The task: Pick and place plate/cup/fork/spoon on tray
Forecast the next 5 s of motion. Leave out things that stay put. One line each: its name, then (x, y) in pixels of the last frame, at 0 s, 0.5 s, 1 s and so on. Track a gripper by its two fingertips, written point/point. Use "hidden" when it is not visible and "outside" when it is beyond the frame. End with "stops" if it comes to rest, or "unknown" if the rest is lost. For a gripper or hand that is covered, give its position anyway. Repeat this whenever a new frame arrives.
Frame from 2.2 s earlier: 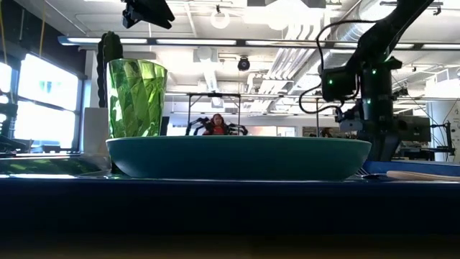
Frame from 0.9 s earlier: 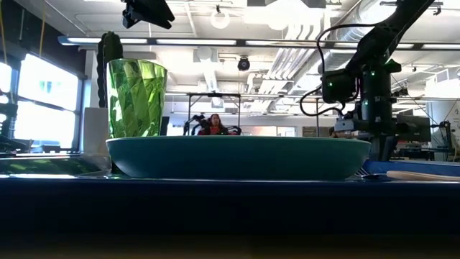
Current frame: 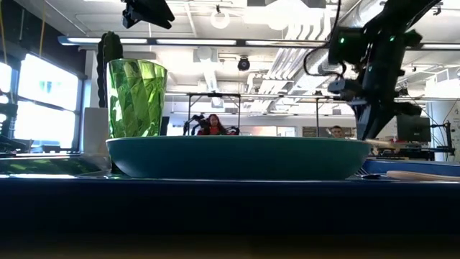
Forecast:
spoon with wooden handle: (369, 144) (347, 111) (326, 77) (311, 29) (318, 37) (350, 72) (387, 115) (409, 144) (407, 155) (406, 165) (401, 172)
robot's right gripper: (360, 143)/(362, 143) (346, 116)/(348, 117) (321, 81)/(323, 84) (307, 27)/(309, 30) (306, 26)/(309, 29) (343, 87)/(347, 88) (379, 120)/(385, 121) (381, 152)/(387, 152) (372, 169)/(377, 170) (380, 175)/(386, 175) (387, 175)/(394, 176)

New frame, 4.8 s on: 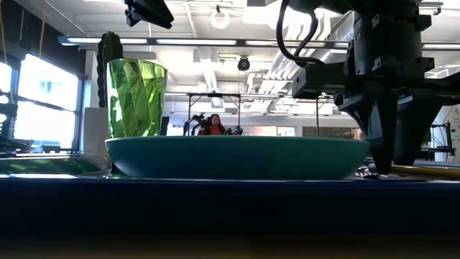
spoon with wooden handle: (405, 171) (396, 174) (389, 175) (384, 175) (383, 175) stops
robot's left gripper: (171, 28)/(173, 23) (171, 28)/(173, 23) (171, 28)/(173, 23) (171, 28)/(173, 23) (171, 28)/(173, 23) (171, 28)/(173, 23) (171, 28)/(173, 23) (171, 28)/(173, 23) (171, 25)/(172, 20) (143, 0)/outside (113, 34)/(112, 27)
robot's right gripper: (385, 175)/(392, 176) (386, 186)/(393, 186) (385, 186)/(393, 186) (376, 185)/(396, 186) (377, 185)/(398, 186) (386, 185)/(406, 186) (383, 185)/(405, 186) (383, 170)/(403, 170) (349, 124)/(362, 123) (315, 93)/(325, 94) (290, 89)/(300, 92)

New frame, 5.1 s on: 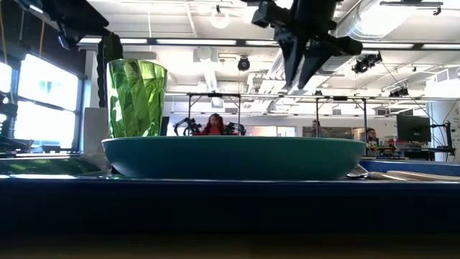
robot's left gripper: (112, 35)/(111, 28) (109, 45)/(106, 39) (116, 60)/(114, 56) (120, 63)/(120, 63) (120, 73)/(120, 73) stops
robot's right gripper: (289, 87)/(299, 90) (269, 38)/(278, 45) (280, 12)/(287, 19) outside/(335, 3) outside (372, 30)/(371, 36) (361, 73)/(360, 75) (369, 88)/(369, 88) (368, 94)/(368, 94) (368, 95)/(368, 95) (361, 95)/(361, 95)

